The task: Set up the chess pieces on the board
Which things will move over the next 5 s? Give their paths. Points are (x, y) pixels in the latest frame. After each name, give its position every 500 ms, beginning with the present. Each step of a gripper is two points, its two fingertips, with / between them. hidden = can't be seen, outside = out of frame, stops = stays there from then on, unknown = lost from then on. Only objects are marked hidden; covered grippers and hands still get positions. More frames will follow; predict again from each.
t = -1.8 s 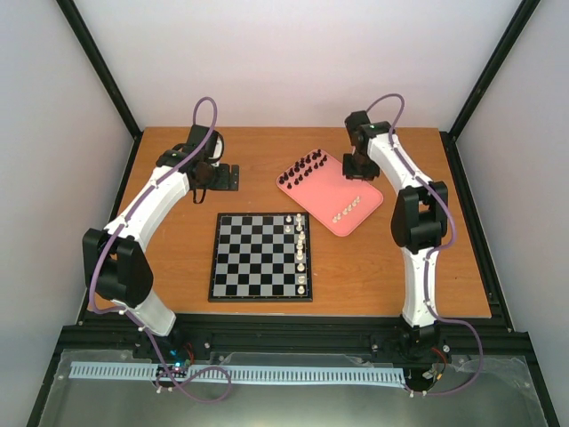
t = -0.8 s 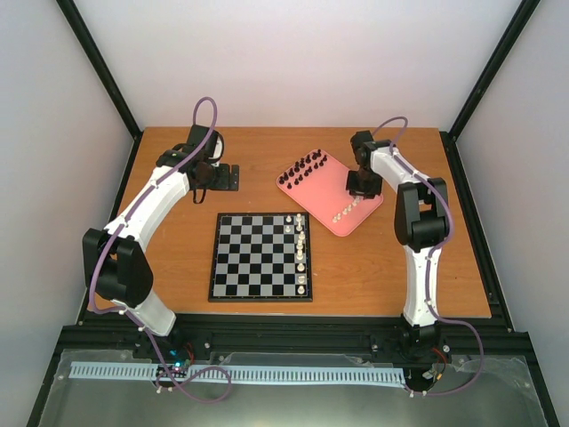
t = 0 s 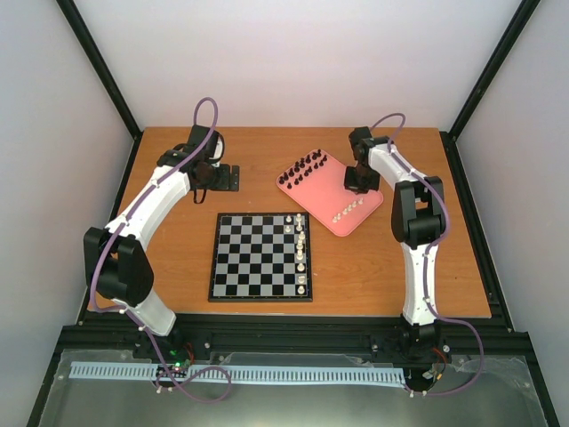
white pawn: (361, 201) (359, 200) (359, 199) (359, 200) (359, 200) (359, 199) (356, 188) hidden (290, 238) stops
robot's right gripper: (357, 193)/(357, 193) (357, 195)/(364, 196) (357, 197)/(364, 198) (356, 195)/(363, 196) (356, 196)/(363, 197) (358, 198)/(361, 199) (359, 189)/(359, 189) (298, 196)/(298, 196) (291, 236)/(291, 236) stops

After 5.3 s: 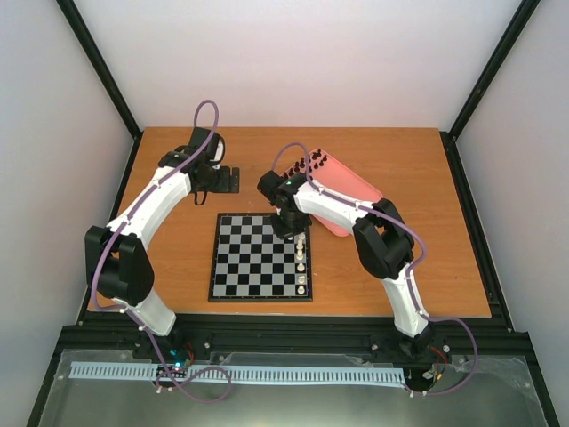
white pawn: hidden hidden hidden (354, 204) (354, 204) (353, 204) (352, 203) (347, 195) (343, 186) (291, 219) (290, 243)
robot's right gripper: (290, 234)/(290, 234) (289, 235)/(289, 235) (284, 236)/(291, 233) (293, 196)/(307, 192) (348, 196)/(359, 197) (349, 202)/(359, 204) (350, 202)/(355, 203) (352, 199)/(352, 199) (344, 183)/(345, 183) (289, 220)/(289, 220) (288, 239)/(288, 239)

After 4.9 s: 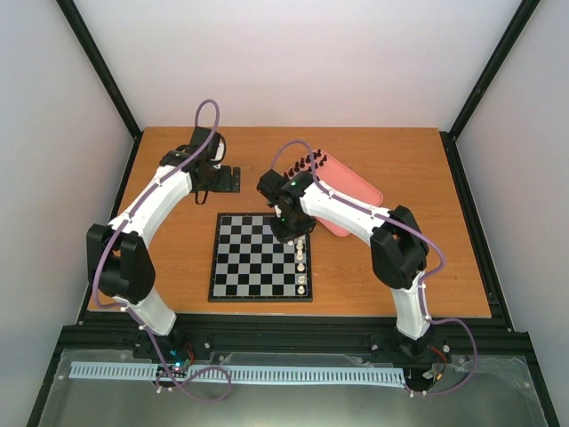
robot's right gripper: (288, 238)/(288, 238) (285, 243)/(285, 243) (285, 244)/(285, 244) (285, 245)/(286, 244) (283, 246)/(288, 243) (279, 229)/(287, 224) (340, 192)/(350, 192) (345, 205)/(355, 207) (344, 206)/(353, 208) (346, 202)/(348, 203) (335, 201)/(362, 207)

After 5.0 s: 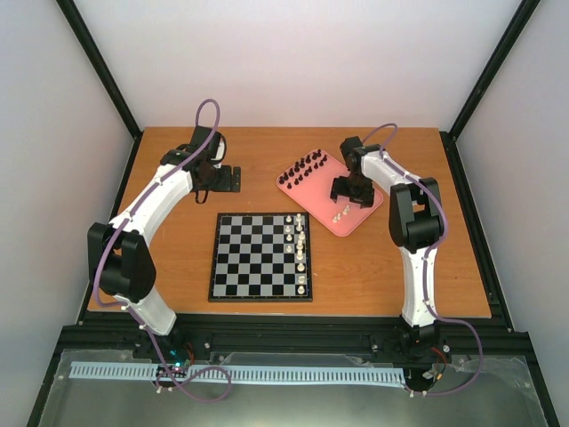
white pawn: (348, 207) (348, 207) (347, 207) (346, 206) (345, 203) (343, 196) hidden hidden (287, 256) stops
robot's right gripper: (335, 201)/(362, 207) (337, 202)/(358, 208) (341, 205)/(355, 209) (344, 207)/(349, 209) (345, 201)/(347, 202) (343, 194)/(343, 194) (287, 210)/(288, 210) (284, 245)/(284, 244) (285, 252)/(286, 252) stops

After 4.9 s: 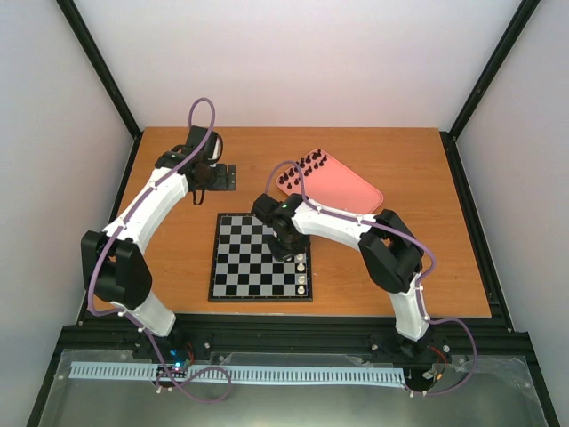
white pawn: hidden hidden hidden hidden (345, 212) (345, 212) (345, 212) (346, 209) (348, 206) (349, 199) hidden
robot's right gripper: (287, 255)/(287, 255) (288, 255)/(289, 255) (286, 257)/(291, 255) (279, 248)/(287, 244) (327, 204)/(342, 203) (336, 207)/(350, 209) (340, 206)/(350, 208) (342, 209)/(349, 210) (347, 209)/(347, 209) (343, 185)/(343, 185) (290, 238)/(290, 238)

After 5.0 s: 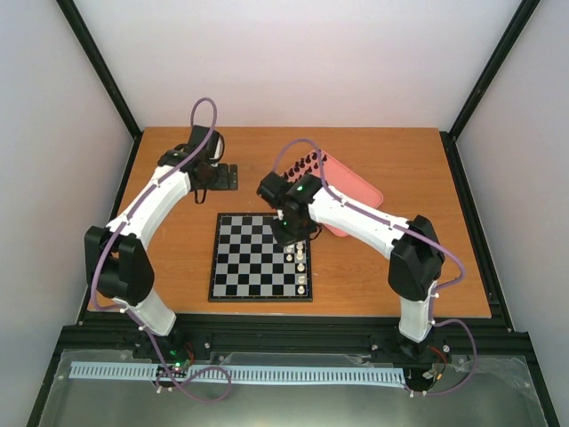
robot's right gripper: (289, 240)/(289, 240) (289, 268)/(289, 268) (282, 263)/(282, 263) (286, 265)/(286, 265) (285, 264)/(285, 264) (286, 264)/(286, 264) (283, 267)/(288, 263) (276, 249)/(288, 242) (327, 202)/(343, 200) (332, 210)/(347, 211) (332, 213)/(343, 214)

